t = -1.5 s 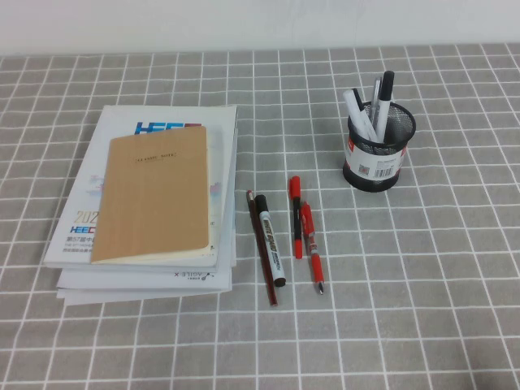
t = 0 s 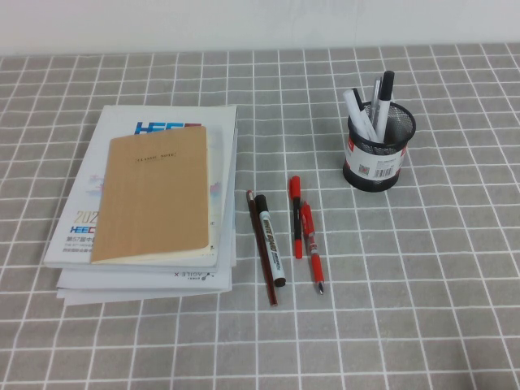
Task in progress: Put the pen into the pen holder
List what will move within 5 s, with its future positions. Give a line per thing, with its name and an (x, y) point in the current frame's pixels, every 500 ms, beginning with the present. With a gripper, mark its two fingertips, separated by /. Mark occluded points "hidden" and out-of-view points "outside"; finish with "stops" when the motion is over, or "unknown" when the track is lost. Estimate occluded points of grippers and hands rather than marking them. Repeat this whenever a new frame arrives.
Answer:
red gel pen with silver tip: (313, 248) (313, 248) (313, 248) (313, 248) (313, 248) (313, 248) (313, 248) (313, 240) (330, 183) (376, 69) (393, 67)
black marker with red caps: (297, 217) (297, 217) (297, 217) (297, 217) (297, 217) (297, 217) (296, 217) (288, 217) (277, 218) stops
robot's right gripper: outside outside outside (475, 247)/(475, 247) (360, 245)/(360, 245) (322, 227)/(327, 225) (310, 233)/(330, 227) (314, 242)/(319, 240) (293, 178)/(298, 177) (364, 75)/(370, 74) (396, 64)/(402, 63)

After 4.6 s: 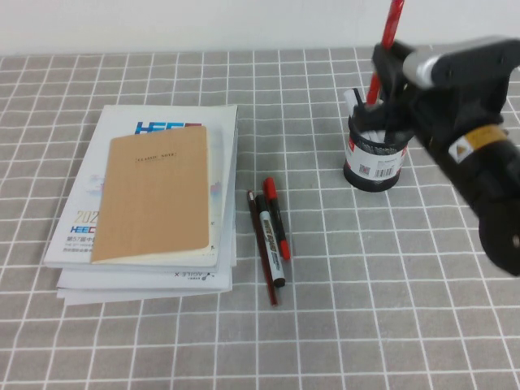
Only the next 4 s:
red gel pen with silver tip: (388, 38) (387, 88) (374, 127) (371, 133) stops
robot's right gripper: (382, 50)/(387, 49) (392, 78)/(399, 77) (384, 73)/(392, 71) (442, 178)/(442, 178) outside outside outside outside outside

